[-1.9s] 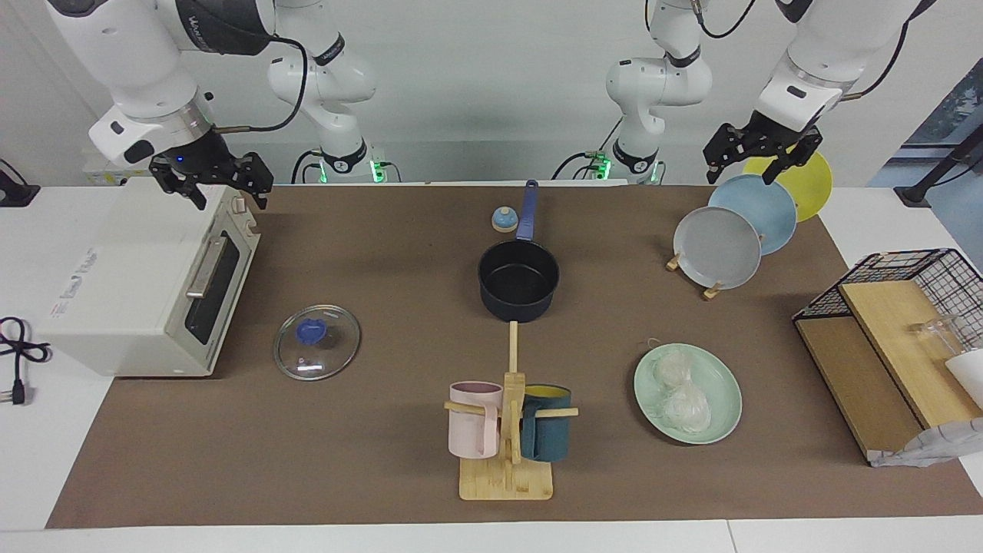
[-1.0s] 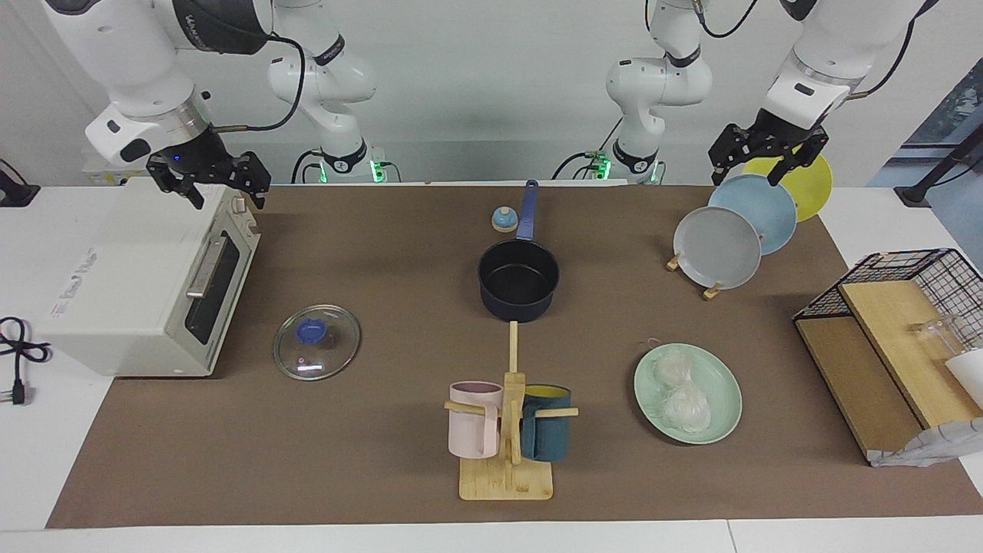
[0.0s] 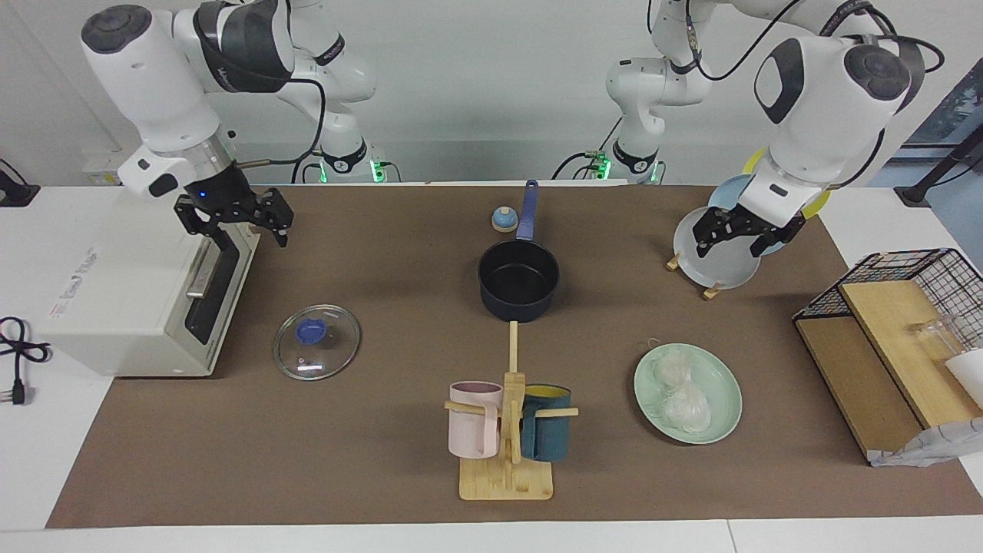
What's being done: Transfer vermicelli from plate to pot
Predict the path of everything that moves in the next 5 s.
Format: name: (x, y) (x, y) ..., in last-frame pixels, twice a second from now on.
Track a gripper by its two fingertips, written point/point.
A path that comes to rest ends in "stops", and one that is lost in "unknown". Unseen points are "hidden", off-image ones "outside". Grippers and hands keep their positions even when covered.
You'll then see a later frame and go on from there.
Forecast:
white vermicelli bundle: (682, 392) (682, 392) (682, 392) (682, 393) (679, 372) (631, 291) (558, 252) (523, 261) (519, 281) stops
glass lid with blue knob: (316, 343) (316, 343) (316, 343) (316, 343) (316, 343) (317, 343) (316, 343) (305, 339) (324, 304) (373, 277) (465, 264)
robot's left gripper: (693, 293)/(741, 292) (664, 364)/(709, 366) (658, 376)/(702, 380) (668, 379)/(690, 381) (677, 371)/(685, 372) (648, 277)/(656, 277) (536, 217)/(544, 217) (513, 245)/(520, 245) (511, 272)/(518, 271) (520, 253)/(558, 252) (631, 225)/(677, 224)
robot's right gripper: (242, 270)/(294, 267) (264, 301)/(315, 295) (279, 321)/(326, 314) (289, 336)/(333, 328) (294, 339)/(333, 332) (297, 340)/(331, 334) (298, 341)/(329, 335) (286, 337)/(319, 330) (303, 303)/(338, 294) (351, 271)/(387, 262) (464, 255)/(497, 248)

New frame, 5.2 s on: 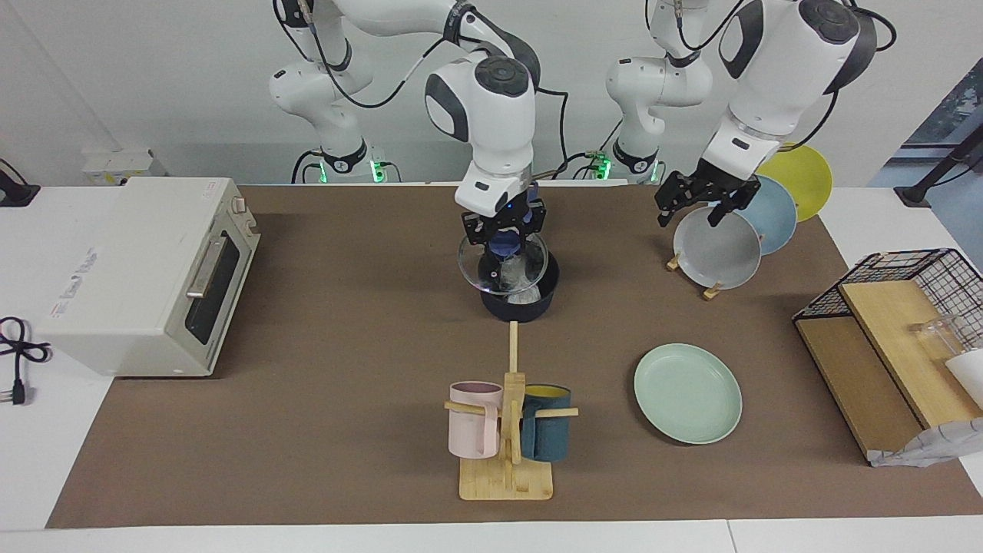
glass lid with blue knob: (504, 260) (517, 270) stops
robot's left gripper: (665, 224)/(711, 223) (702, 218)/(751, 216) (716, 183)/(767, 181) (719, 176)/(772, 174) (718, 185)/(769, 184) (718, 201)/(769, 199) (717, 209)/(768, 208) stops
robot's right gripper: (487, 254)/(519, 249) (507, 267)/(536, 262) (505, 268)/(534, 265) (505, 269)/(534, 266) (506, 266)/(536, 264) (502, 268)/(539, 266) (382, 271)/(432, 272) (256, 234)/(309, 237) (213, 215)/(266, 221) (209, 213)/(262, 219) (194, 211)/(246, 219)

